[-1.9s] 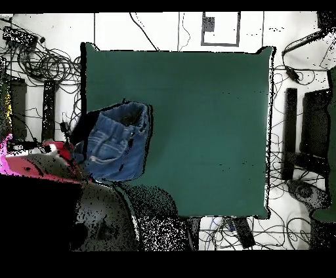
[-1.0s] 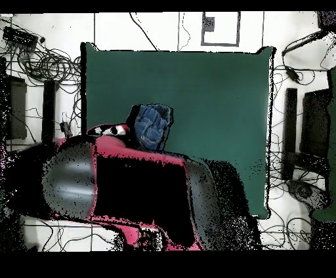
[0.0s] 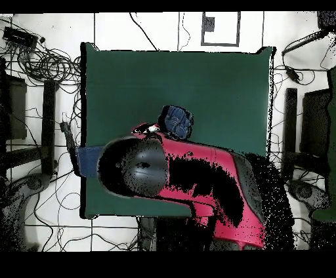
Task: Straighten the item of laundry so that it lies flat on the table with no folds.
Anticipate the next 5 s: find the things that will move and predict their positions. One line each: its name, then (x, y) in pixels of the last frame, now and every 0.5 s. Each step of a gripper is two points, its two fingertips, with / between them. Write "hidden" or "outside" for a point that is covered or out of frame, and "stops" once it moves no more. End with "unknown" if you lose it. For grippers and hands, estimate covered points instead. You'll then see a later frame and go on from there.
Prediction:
blue jeans: (145, 145) (142, 146) (152, 147) (146, 149) (135, 153) (114, 171) (75, 207) (56, 215) (45, 213) (44, 204) (50, 188)
gripper: (169, 141)/(169, 141) (185, 136)/(185, 136) (200, 138)/(200, 138) (179, 146)/(179, 146) (134, 174)/(134, 174) (93, 202)/(93, 202) (39, 249)/(39, 249) outside outside outside (8, 214)/(8, 214)

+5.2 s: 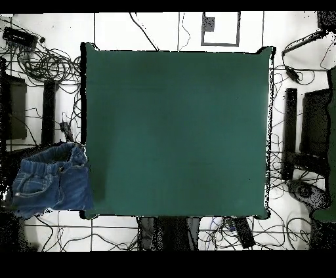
blue jeans: (54, 181) (68, 172) (92, 157) (117, 145) (132, 139) (138, 137) (141, 136) (130, 137) (118, 144) (116, 143) (112, 145)
gripper: (17, 206)/(17, 206) (36, 192)/(36, 192) (61, 173)/(61, 173) (117, 150)/(117, 150) (154, 144)/(154, 144) (170, 128)/(170, 128) (176, 128)/(176, 128) (139, 145)/(139, 145) (108, 159)/(108, 159) (109, 155)/(109, 155) (106, 158)/(106, 158)

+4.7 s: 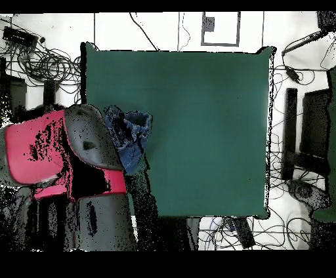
blue jeans: (121, 142) (107, 148) (92, 153) (73, 158) (54, 159) (47, 152) (46, 149) (40, 149) (34, 154) (37, 161) (45, 153)
gripper: (112, 156)/(112, 156) (93, 161)/(93, 161) (60, 171)/(60, 171) (38, 176)/(38, 176) (12, 175)/(12, 175) (0, 166)/(0, 166) (3, 160)/(3, 160) outside outside outside outside

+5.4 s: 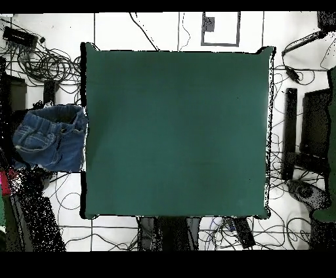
blue jeans: (51, 138) (82, 144) (102, 144) (116, 142) (123, 140) (127, 139) (128, 139) (129, 138) (130, 138) stops
gripper: (15, 157)/(15, 157) (46, 153)/(46, 153) (89, 148)/(89, 148) (125, 137)/(125, 137) (148, 134)/(148, 134) (161, 135)/(161, 135) (167, 134)/(167, 134) (169, 132)/(169, 132) (163, 125)/(172, 134) (169, 123)/(179, 133) (170, 123)/(179, 133)

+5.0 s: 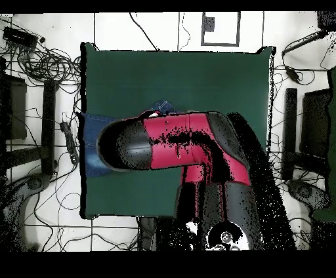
gripper: (170, 123)/(179, 133) (165, 122)/(175, 132) (157, 124)/(166, 133) (160, 142)/(169, 151) (158, 159)/(167, 168) (156, 159)/(165, 168) (154, 156)/(164, 164) (153, 161)/(162, 168) (151, 175)/(161, 181) (157, 189)/(166, 196) (161, 191)/(170, 197)

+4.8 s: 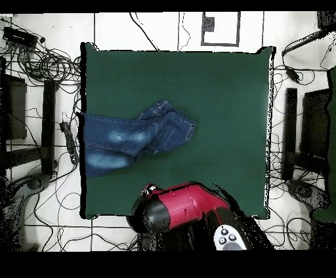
gripper: (160, 191)/(169, 197) (164, 192)/(173, 197) (165, 186)/(174, 191) (164, 175)/(173, 180) (167, 165)/(175, 170) (167, 152)/(176, 158) (166, 142)/(174, 148) (164, 138)/(172, 144) (160, 135)/(169, 142) (163, 128)/(172, 135) (166, 116)/(174, 124)

